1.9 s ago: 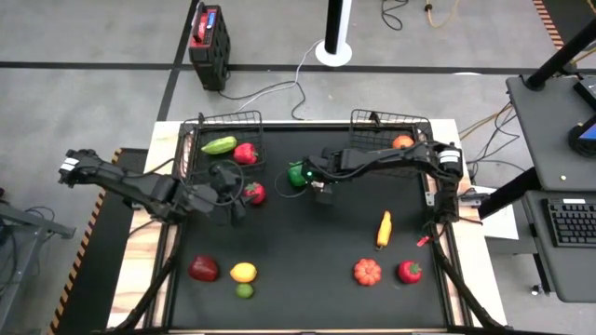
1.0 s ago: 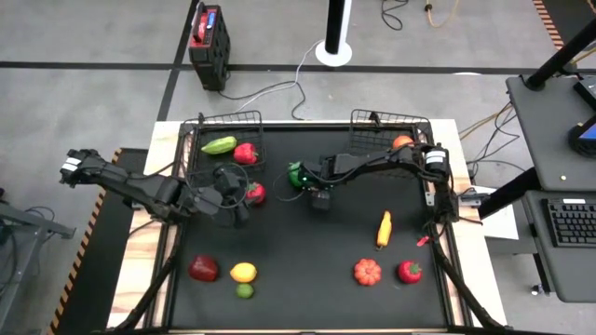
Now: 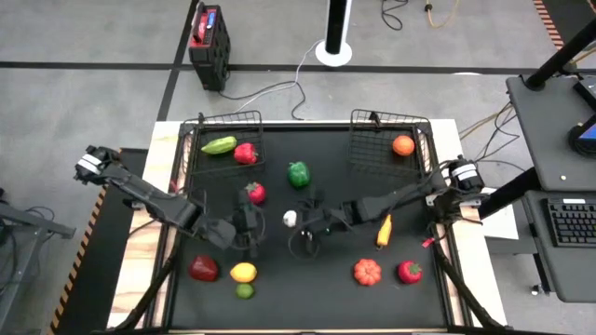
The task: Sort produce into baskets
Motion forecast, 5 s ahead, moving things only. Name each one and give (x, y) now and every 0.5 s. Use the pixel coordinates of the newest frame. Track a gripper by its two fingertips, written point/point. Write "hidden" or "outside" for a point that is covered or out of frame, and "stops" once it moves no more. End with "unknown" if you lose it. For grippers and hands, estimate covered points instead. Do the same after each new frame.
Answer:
white mushroom: (292, 219) (290, 225) (290, 226) (289, 225) (286, 222) (275, 211) hidden hidden (221, 164) (206, 167) (206, 168)
left gripper: (262, 209)/(264, 237) (276, 216)/(277, 244) (284, 215)/(284, 240) (287, 219)/(287, 232) (283, 216)/(283, 228) (265, 200)/(267, 211) (233, 170)/(239, 179) (215, 153)/(223, 160) (216, 159)/(224, 167) (207, 153)/(229, 173) (217, 165)/(238, 186)
right gripper: (296, 215)/(296, 224) (295, 221)/(295, 230) (295, 222)/(295, 231) (295, 220)/(295, 232) (298, 213)/(297, 237) (308, 208)/(305, 234) (309, 207)/(306, 233) (310, 207)/(306, 233) (315, 207)/(307, 232) (318, 207)/(309, 233) (338, 214)/(327, 239)

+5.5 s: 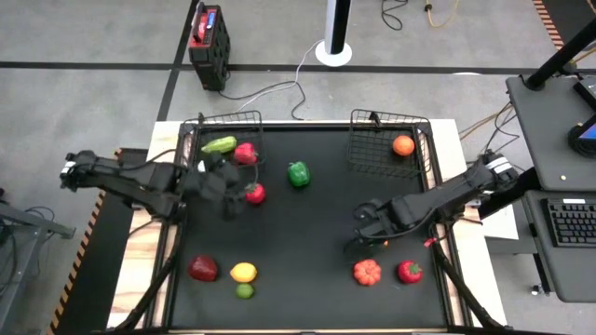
red strawberry: (409, 272) (409, 272) (409, 272) (409, 272) (409, 272) (409, 271) (409, 270) (382, 253) (355, 195) (351, 157) (363, 150)
left gripper: (227, 178)/(247, 198) (230, 193)/(243, 217) (230, 193)/(243, 217) (230, 193)/(243, 217) (230, 193)/(243, 217) (232, 194)/(245, 218) (233, 194)/(246, 218) (233, 194)/(246, 218) (233, 194)/(246, 218) (235, 194)/(248, 218) (240, 195)/(253, 219)
right gripper: (359, 221)/(345, 246) (384, 243)/(374, 267) (397, 257)/(400, 283) (397, 259)/(408, 283) (397, 262)/(415, 284) (400, 262)/(413, 280) (401, 262)/(413, 279) (379, 243)/(386, 263) (355, 185)/(356, 206) (352, 147)/(351, 167) (365, 141)/(361, 159)

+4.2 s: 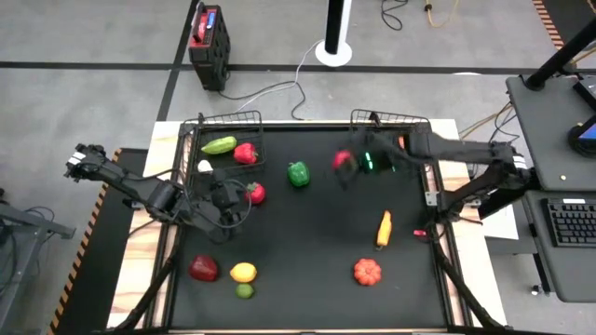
red strawberry: (344, 161) (356, 154) (368, 147) (378, 142) (375, 144) stops
left gripper: (233, 194)/(246, 218) (237, 194)/(250, 218) (241, 195)/(254, 219) (245, 195)/(258, 219) (247, 195)/(260, 219) (247, 198)/(259, 223) (247, 221)/(251, 248) (247, 245)/(243, 270) (247, 252)/(243, 277) stops
right gripper: (345, 151)/(345, 172) (358, 144)/(355, 164) (371, 138)/(365, 156) (381, 133)/(373, 150) (381, 135)/(370, 152) (385, 133)/(362, 151) (375, 130)/(356, 148) (358, 158)/(350, 181) (351, 171)/(348, 196) (347, 176)/(346, 201) (346, 177)/(346, 202)

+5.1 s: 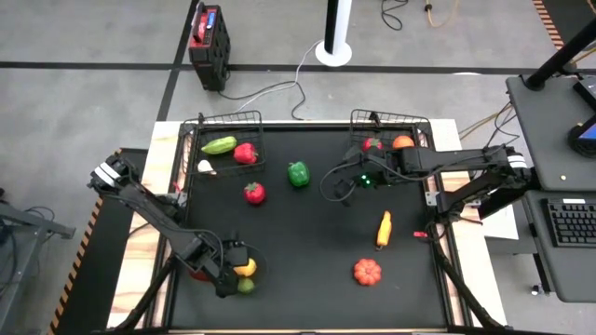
yellow lemon: (243, 266) (243, 263) (243, 261) (252, 244) (262, 232) (268, 234) (273, 237) (273, 236) (277, 227) (290, 211) (304, 199)
left gripper: (246, 254)/(241, 278) (246, 253)/(242, 275) (246, 251)/(242, 271) (254, 235)/(252, 255) (261, 222)/(261, 244) (267, 223)/(267, 246) (272, 226)/(272, 249) (272, 225)/(272, 248) (269, 219)/(272, 244) (265, 213)/(271, 238) (261, 210)/(267, 234)
right gripper: (346, 177)/(346, 202) (346, 177)/(346, 202) (346, 177)/(346, 202) (327, 181)/(324, 209) (303, 193)/(301, 224) (277, 215)/(281, 250) (269, 219)/(274, 250) (272, 223)/(275, 248) (275, 216)/(278, 239) (287, 202)/(291, 222) (317, 173)/(321, 192)

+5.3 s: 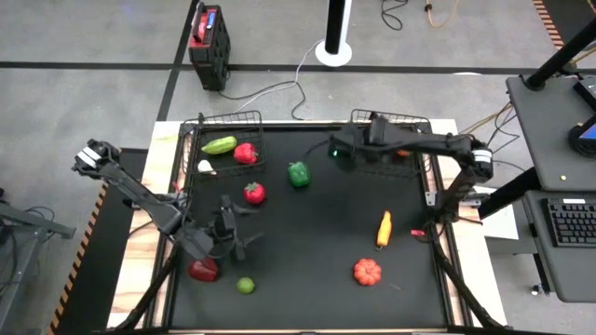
yellow-orange squash: (384, 230) (384, 230) (384, 230) (384, 230) (384, 230) (384, 230) (384, 230) (384, 230) hidden hidden (367, 222)
left gripper: (259, 210)/(264, 234) (259, 210)/(264, 233) (258, 210)/(264, 232) (258, 209)/(264, 232) (258, 209)/(264, 232) (255, 207)/(260, 230) (250, 204)/(255, 228) (246, 200)/(250, 226) (245, 199)/(249, 225) (253, 215)/(256, 241) (264, 229)/(264, 250)
right gripper: (344, 147)/(346, 165) (361, 144)/(359, 160) (379, 140)/(373, 156) (393, 137)/(382, 152) (393, 134)/(372, 148) (389, 151)/(366, 168) (382, 182)/(364, 204) (376, 213)/(362, 239) (387, 222)/(370, 244) (385, 229)/(375, 238) (373, 223)/(364, 233)

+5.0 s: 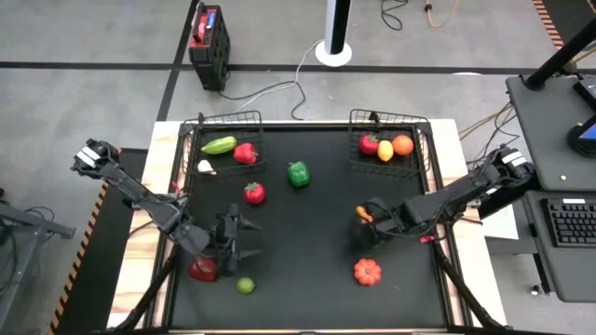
yellow-orange squash: (367, 222) (332, 216) (304, 221) (285, 231) (281, 232) (277, 221) (257, 187) (217, 162) hidden hidden (230, 154)
left gripper: (264, 229)/(264, 250) (267, 219)/(267, 242) (273, 214)/(273, 238) (280, 214)/(280, 238) (281, 221)/(281, 233) (278, 213)/(279, 221) (256, 181)/(259, 187) (218, 159)/(223, 165) (209, 154)/(215, 159) (220, 152)/(227, 157) (226, 153)/(233, 158)
right gripper: (373, 223)/(364, 233) (340, 217)/(333, 228) (313, 220)/(309, 231) (294, 227)/(292, 238) (290, 226)/(288, 243) (296, 213)/(295, 239) (311, 199)/(308, 225) stops

